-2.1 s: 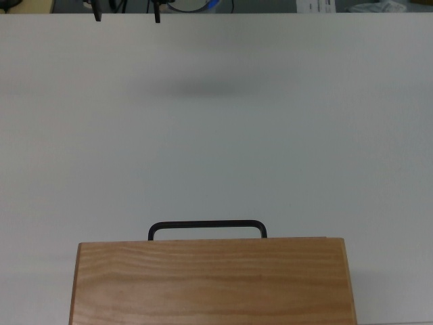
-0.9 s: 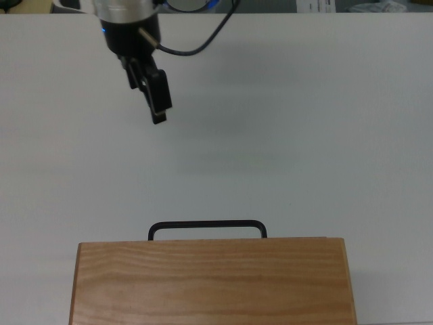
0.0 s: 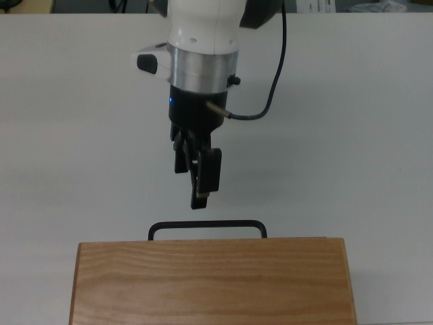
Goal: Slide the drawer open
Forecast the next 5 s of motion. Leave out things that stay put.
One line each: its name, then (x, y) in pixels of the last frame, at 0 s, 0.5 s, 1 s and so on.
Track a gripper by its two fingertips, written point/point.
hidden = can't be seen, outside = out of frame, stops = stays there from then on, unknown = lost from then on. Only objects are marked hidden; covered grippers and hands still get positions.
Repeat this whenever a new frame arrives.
wooden drawer with black handle: (212, 313) (212, 313) (212, 310) (212, 297) (211, 273) (210, 232) (209, 195) (209, 182) (208, 171) (208, 165) (207, 163)
gripper: (178, 172)/(194, 204) (190, 198)/(205, 229) (196, 210)/(208, 234) (193, 219)/(195, 225) (188, 204)/(189, 206) (182, 162)/(183, 164) (182, 126)/(182, 128) (182, 113)/(183, 115) (182, 103)/(182, 105) (180, 96)/(181, 98) (180, 88)/(182, 95)

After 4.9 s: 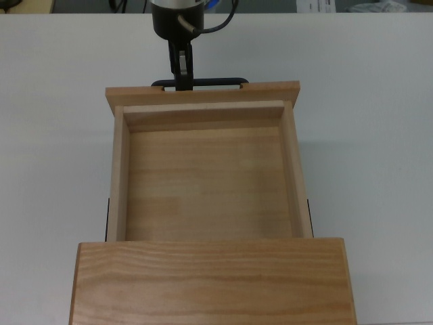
gripper: (179, 94)/(180, 96) (175, 73)/(181, 96) (166, 60)/(175, 93) (174, 42)/(195, 74) outside/(226, 11) outside outside outside stops

